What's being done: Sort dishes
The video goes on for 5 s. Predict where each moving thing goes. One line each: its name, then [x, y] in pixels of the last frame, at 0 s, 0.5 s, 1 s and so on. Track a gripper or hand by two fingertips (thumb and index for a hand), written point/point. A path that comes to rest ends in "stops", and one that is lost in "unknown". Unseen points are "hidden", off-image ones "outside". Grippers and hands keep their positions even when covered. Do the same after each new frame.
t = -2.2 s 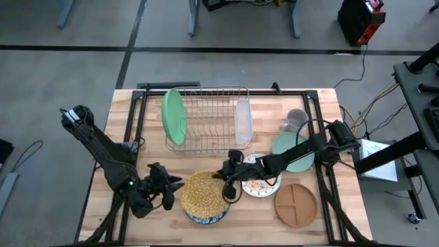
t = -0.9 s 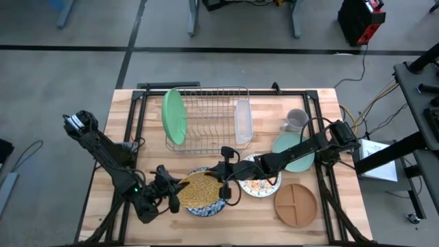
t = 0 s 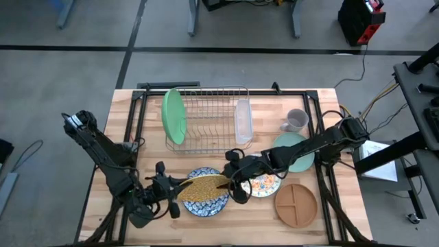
yellow patterned plate: [204, 188] [204, 187] [224, 202] [267, 200] [235, 151] [225, 123] [207, 110] [200, 107] [198, 109] [197, 112] [197, 113]
left gripper: [189, 178]/[193, 182] [190, 176]/[195, 185] [183, 165]/[187, 183] [173, 150]/[181, 164] [167, 141]/[176, 154] [155, 126]/[165, 139] [147, 116]/[158, 128] [140, 108]/[151, 120] [137, 103]/[146, 116] stops
right gripper: [217, 187]/[219, 176] [213, 181]/[216, 178] [231, 190]/[230, 185] [261, 189]/[266, 189] [243, 139]/[246, 142] [228, 110]/[232, 115] [209, 103]/[213, 106] [199, 101]/[203, 103] [196, 102]/[200, 104] stops

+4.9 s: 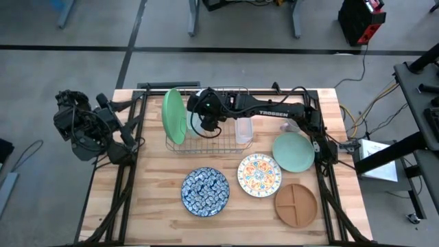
yellow patterned plate: [197, 113] [198, 114] [197, 115] [193, 117] [189, 118] stops
left gripper: [137, 101]/[143, 115] [137, 102]/[143, 115] [137, 102]/[144, 116] [139, 103]/[146, 116] [139, 103]/[147, 117] [144, 111]/[152, 124] [151, 121]/[158, 134] [158, 130]/[164, 144] [173, 163]/[176, 172] [178, 183]/[178, 188] [182, 196]/[182, 201]
right gripper: [195, 105]/[199, 107] [195, 105]/[199, 107] [194, 106]/[198, 108] [191, 106]/[195, 108] [188, 106]/[195, 107] [198, 106]/[206, 108] [212, 107]/[220, 109] [226, 108]/[234, 110] [240, 137]/[247, 139] [244, 167]/[248, 170] [236, 181]/[240, 185]

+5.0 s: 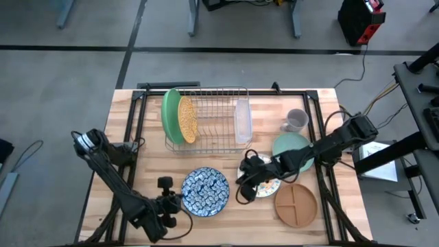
blue patterned plate: [205, 192] [205, 192] [205, 191] [203, 190] [201, 188] [199, 187] [197, 188] [200, 187] [206, 183] [265, 239] [272, 246]
left gripper: [182, 196]/[182, 201] [184, 200]/[184, 204] [186, 201]/[186, 205] [187, 201]/[188, 206] [188, 202]/[188, 207] [188, 202]/[189, 207] [186, 203]/[187, 207] [187, 208]/[188, 210] [185, 215]/[186, 217] [175, 218]/[176, 220] [176, 215]/[176, 218]
right gripper: [236, 181]/[240, 185] [233, 183]/[236, 187] [229, 185]/[232, 189] [225, 186]/[228, 191] [219, 189]/[223, 192] [211, 190]/[216, 192] [207, 191]/[212, 190] [211, 188]/[215, 186] [218, 183]/[222, 181] [255, 237]/[261, 235] [261, 246]/[268, 245]

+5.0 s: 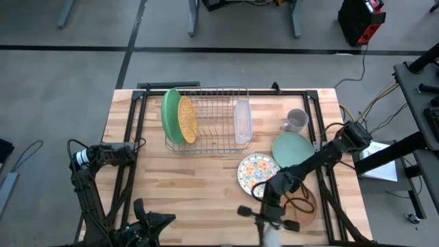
blue patterned plate: [272, 246] [229, 192] [229, 147] [222, 119] [216, 113] [212, 113] [208, 113] [208, 115] [207, 116] [205, 116] [202, 118]
left gripper: [176, 215]/[176, 218] [173, 208]/[173, 210] [172, 203]/[172, 205] [169, 181]/[170, 183] [166, 164]/[167, 166] [166, 159]/[167, 161] stops
right gripper: [261, 246]/[268, 245] [239, 180]/[241, 183] [235, 132]/[239, 136] [224, 109]/[228, 112] [215, 105]/[219, 107] [210, 105]/[214, 107] [206, 106]/[210, 108] [205, 107]/[209, 109] [204, 108]/[208, 110] [202, 108]/[206, 110] [198, 107]/[205, 109]

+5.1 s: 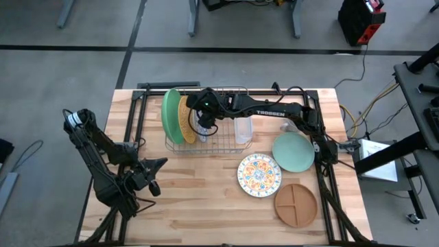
colorful floral plate: [259, 175] [259, 175] [259, 175] [259, 175] [259, 175] [256, 177] [244, 186] [241, 188] stops
left gripper: [167, 158]/[168, 160] [167, 158]/[168, 160] [174, 155]/[175, 157] [189, 167]/[190, 169] [193, 171]/[193, 173] [199, 179]/[200, 181] [209, 187]/[209, 189] [219, 195]/[219, 198] [222, 199]/[222, 201] [225, 202]/[225, 204] [225, 203]/[226, 206]
right gripper: [198, 107]/[204, 108] [202, 102]/[212, 104] [236, 108]/[244, 110] [260, 128]/[268, 130] [264, 151]/[269, 153] [258, 171]/[262, 173] [247, 182]/[250, 184] [250, 184]/[254, 187] [254, 182]/[257, 187] [258, 180]/[261, 188] [254, 181]/[257, 187]

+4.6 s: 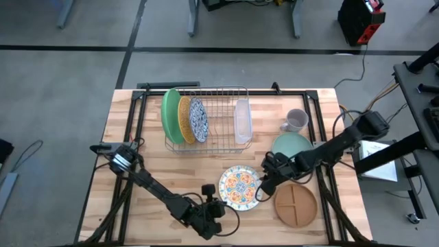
colorful floral plate: [241, 188] [239, 188] [237, 189] [237, 187] [259, 199] [292, 223] [288, 208] [257, 162] [230, 122] [218, 112] [215, 110]
left gripper: [226, 202]/[226, 205] [225, 204]/[226, 206] [225, 205]/[226, 208] [224, 208]/[225, 211] [214, 213]/[214, 215] [198, 212]/[199, 214] [193, 208]/[194, 210] [188, 203]/[189, 205] [183, 198]/[184, 200] [181, 196]/[182, 198] [177, 187]/[177, 189]
right gripper: [259, 179]/[261, 188] [253, 182]/[256, 187] [247, 184]/[251, 186] [246, 184]/[250, 183] [262, 193]/[267, 192] [284, 211]/[289, 210] [278, 194]/[284, 194] [254, 147]/[259, 148] [233, 107]/[237, 110] [219, 98]/[223, 100] [214, 97]/[218, 99]
human hand: outside outside outside outside outside outside outside outside outside [242, 246]/[244, 239] [224, 238]/[232, 230]

